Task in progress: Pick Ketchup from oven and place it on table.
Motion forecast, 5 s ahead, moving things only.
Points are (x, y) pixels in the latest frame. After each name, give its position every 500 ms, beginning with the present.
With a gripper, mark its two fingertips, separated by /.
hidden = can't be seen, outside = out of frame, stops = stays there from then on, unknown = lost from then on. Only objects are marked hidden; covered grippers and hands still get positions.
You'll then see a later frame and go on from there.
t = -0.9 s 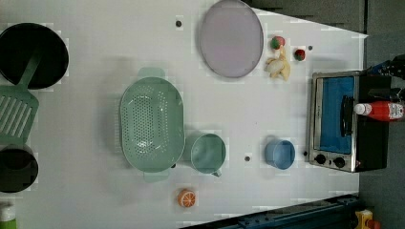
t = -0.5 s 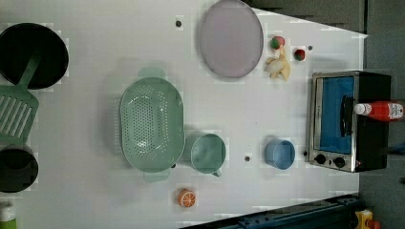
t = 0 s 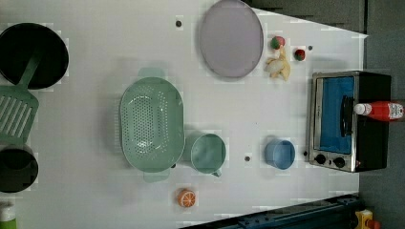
red ketchup bottle: (383, 111) (383, 111) (383, 111) (383, 111) (379, 110) (381, 110) (395, 114) (398, 112) (390, 105) (329, 121) (280, 135)
robot gripper: outside (400, 116)/(390, 114) outside outside (386, 121)/(383, 99) (390, 121)/(388, 99) outside outside (403, 99)/(388, 74) (346, 119)/(319, 97) (294, 134)/(274, 117)

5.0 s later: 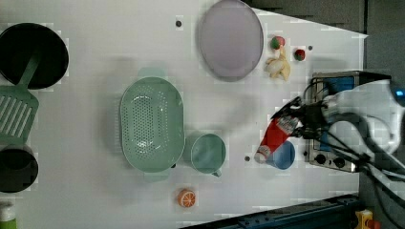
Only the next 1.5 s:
red ketchup bottle: (277, 136) (264, 134) (257, 132) (257, 132)
robot gripper: (290, 135)/(271, 118) (281, 130)/(266, 110) (300, 118)/(286, 94) (334, 106)/(318, 78)

